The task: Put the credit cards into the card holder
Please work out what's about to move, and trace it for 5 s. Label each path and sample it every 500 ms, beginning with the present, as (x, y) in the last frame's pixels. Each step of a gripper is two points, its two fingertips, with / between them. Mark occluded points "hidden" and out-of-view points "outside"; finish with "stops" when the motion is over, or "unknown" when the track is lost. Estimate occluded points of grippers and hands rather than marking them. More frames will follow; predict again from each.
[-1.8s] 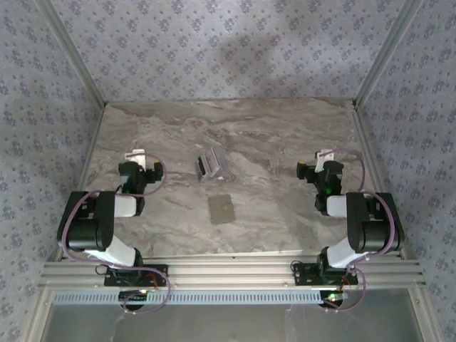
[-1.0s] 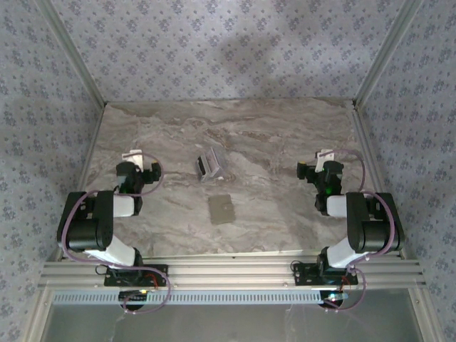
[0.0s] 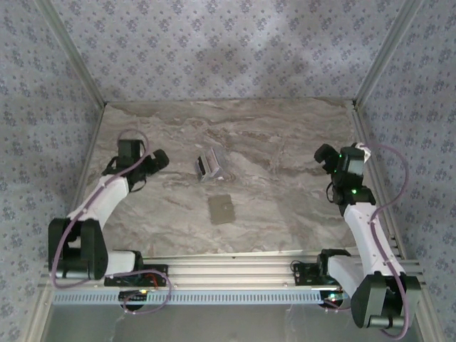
robot's left gripper: (142, 171)/(163, 159) (185, 196)/(196, 193) (204, 201)/(208, 200) (209, 200)/(212, 199) (214, 197)/(216, 196) stops
robot's right gripper: (325, 150)/(345, 167) (264, 177)/(283, 179) (231, 200)/(242, 197) (220, 204)/(230, 200) (221, 205)/(231, 201) (225, 202)/(230, 201) (235, 201)/(236, 201) (252, 202)/(256, 202) (245, 201)/(254, 199) (229, 203)/(240, 201) (230, 204)/(241, 203)

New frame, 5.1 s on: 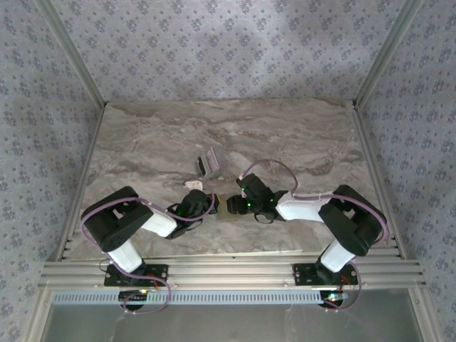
robot's left gripper: (216, 198)/(216, 198) (216, 199)/(216, 199) (216, 199)/(216, 199) (216, 198)/(216, 198) (217, 198)/(217, 198) (217, 198)/(217, 198) (215, 207)/(219, 206) (204, 214)/(208, 213) (195, 214)/(199, 213) (184, 213)/(187, 212) (184, 213)/(188, 212)
robot's right gripper: (229, 205)/(239, 204) (236, 206)/(237, 206) (235, 206)/(236, 205) (230, 206)/(237, 205) (229, 206)/(235, 206) (226, 202)/(229, 202) (244, 197)/(245, 197) (230, 202)/(236, 200) (213, 206)/(226, 200) (206, 213)/(216, 208) (206, 221)/(220, 212)

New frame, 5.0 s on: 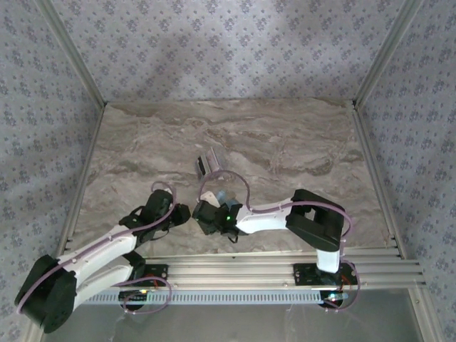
olive card holder wallet: (221, 207) (224, 207) (224, 207) (228, 207) (232, 207) (230, 207) (231, 205) (231, 207) (225, 207) stops
robot's left gripper: (184, 213)/(188, 211) (196, 208)/(200, 207) (208, 204)/(211, 203) (211, 204)/(214, 204) (213, 205)/(215, 205) (204, 201)/(206, 201) (214, 212)/(217, 211) (213, 209)/(215, 209) (207, 206)/(209, 207) (205, 203)/(207, 204) (208, 201)/(210, 202)
robot's right gripper: (206, 221)/(220, 212) (200, 219)/(219, 210) (205, 216)/(221, 208) (211, 214)/(228, 208) (218, 209)/(233, 206) (227, 207)/(231, 206) (231, 203)/(231, 203) (229, 196)/(238, 196) (229, 189)/(236, 188) (234, 199)/(241, 198) (238, 203)/(249, 201)

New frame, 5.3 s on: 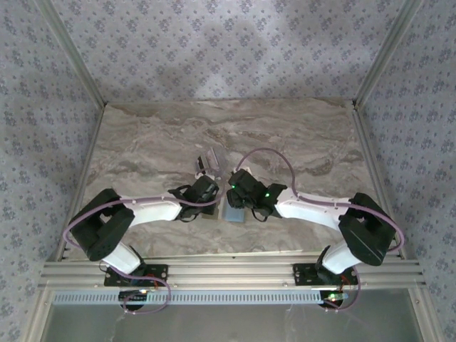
robot's right gripper: (232, 195)/(243, 192) (234, 203)/(243, 200) (233, 200)/(240, 198) (234, 201)/(234, 201) (222, 205)/(227, 204) (217, 213)/(228, 210) (221, 216)/(234, 213) (219, 217)/(233, 214) (215, 210)/(226, 208) (225, 216)/(239, 213) (230, 201)/(241, 198)

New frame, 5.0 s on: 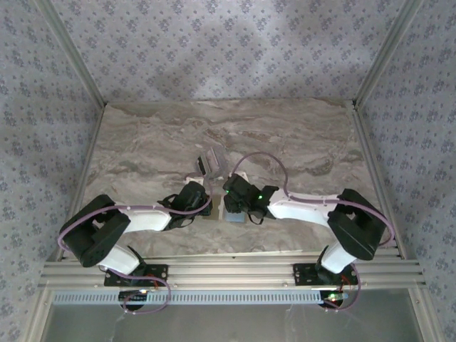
robot's left gripper: (208, 202)/(210, 202) (208, 202)/(210, 202) (208, 203)/(210, 203) (210, 203)/(212, 203) (211, 202)/(213, 202) (210, 202)/(213, 202) (210, 202)/(214, 202) (209, 202)/(215, 202) (201, 208)/(208, 207) (191, 217)/(200, 216) (189, 218)/(198, 217)
robot's right gripper: (230, 201)/(241, 198) (231, 203)/(241, 200) (234, 201)/(235, 201) (230, 201)/(230, 200) (219, 203)/(225, 201) (215, 205)/(232, 201) (214, 205)/(231, 201) (213, 205)/(231, 202) (207, 211)/(224, 207) (198, 208)/(215, 204) (202, 205)/(219, 199)

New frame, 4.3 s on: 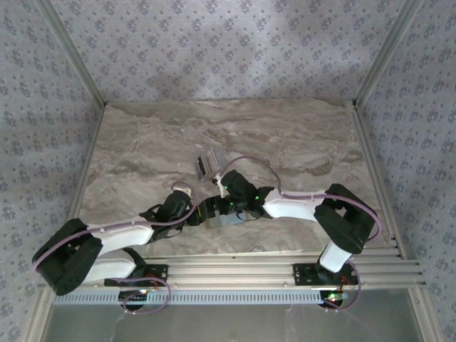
robot's left gripper: (197, 213)/(204, 212) (186, 218)/(195, 217) (203, 213)/(210, 213) (204, 215)/(212, 215) (201, 217)/(208, 218) (201, 217)/(208, 217) stops
robot's right gripper: (201, 210)/(217, 206) (199, 209)/(216, 203) (219, 192)/(233, 189) (211, 158)/(222, 156) (209, 161)/(219, 158) (208, 159)/(217, 158) (209, 158)/(215, 157) (212, 158)/(216, 157) (215, 157)/(218, 156) stops

